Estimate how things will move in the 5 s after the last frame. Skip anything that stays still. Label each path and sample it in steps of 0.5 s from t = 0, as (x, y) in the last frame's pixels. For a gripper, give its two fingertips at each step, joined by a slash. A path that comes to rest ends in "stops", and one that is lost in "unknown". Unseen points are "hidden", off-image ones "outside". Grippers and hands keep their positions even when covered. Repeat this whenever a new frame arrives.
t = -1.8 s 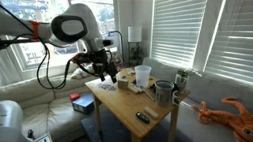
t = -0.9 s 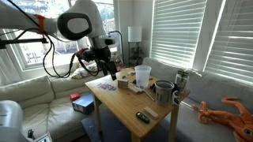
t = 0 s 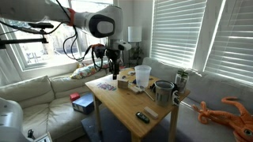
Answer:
wooden block: (123, 81) (123, 81) (123, 81) (123, 81) (123, 81) (123, 81) (123, 81) (124, 82) (124, 80) (120, 80) (113, 79)
gripper: (115, 79)/(111, 73) (115, 79)/(112, 73) (115, 80)/(114, 73) (118, 80)/(117, 73) (120, 82)/(120, 76) (122, 83)/(121, 76) (122, 84)/(122, 78) (123, 83)/(123, 81) (123, 82)/(123, 80) (119, 81)/(119, 79) (112, 81)/(111, 79)

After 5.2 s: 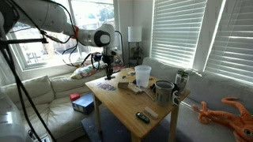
wooden block: (110, 78) (111, 79) (111, 80) (112, 82) stops
wooden block: (123, 83) (123, 83) (123, 83) (123, 83) (123, 83) (123, 83) (123, 83) (123, 83) (124, 83) (122, 81) (116, 76)
gripper: (110, 80)/(109, 78) (110, 80)/(109, 79) (111, 81)/(110, 80) (112, 83)/(110, 81) (114, 79)/(112, 74) (118, 82)/(116, 77) (121, 85)/(119, 79) (122, 85)/(121, 80) (122, 84)/(122, 82) (121, 83)/(121, 81) (115, 77)/(114, 76)

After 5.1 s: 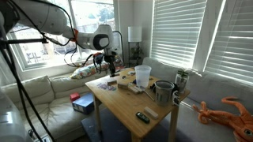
wooden block: (115, 75) (111, 75) (110, 77) (110, 79) stops
gripper: (114, 77)/(113, 75) (110, 76)/(109, 74) (110, 78)/(109, 77) (110, 79)/(109, 78) (110, 80)/(109, 79) (110, 80)/(109, 79) (109, 80)/(108, 78) (111, 77)/(109, 74) (111, 75)/(110, 69) (113, 77)/(113, 71) (118, 81)/(120, 76)

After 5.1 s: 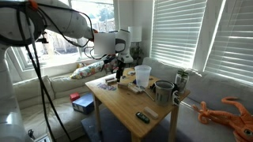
wooden block: (123, 85) (123, 85) (123, 85) (121, 84) (119, 82) (117, 85) (117, 85) (116, 83) (116, 81) (115, 79) (113, 78)
wooden block: (123, 87) (123, 87) (123, 87) (121, 85) (118, 84) (117, 87) stops
gripper: (118, 82)/(121, 77) (118, 85)/(122, 80) (119, 87)/(122, 83) (120, 86)/(121, 84) (115, 84)/(117, 82) (114, 87)/(116, 86) (114, 86)/(117, 85) (113, 84)/(115, 82) (113, 83)/(115, 82) (112, 80)/(115, 79) (110, 78)/(113, 77)

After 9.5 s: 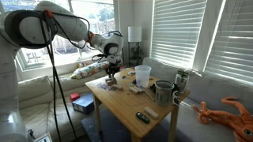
wooden block: (117, 87) (117, 87) (117, 87) (117, 87) (117, 87) (117, 87) (117, 87) (117, 87) (114, 85) (111, 83) (109, 81)
gripper: (110, 78)/(113, 77) (108, 77)/(115, 75) (110, 77)/(118, 74) (113, 86)/(120, 81) (116, 88)/(121, 82) (117, 87)/(121, 82) (116, 88)/(120, 82) (116, 88)/(119, 85) (114, 87)/(116, 85) (110, 83)/(112, 82) (105, 80)/(108, 79)

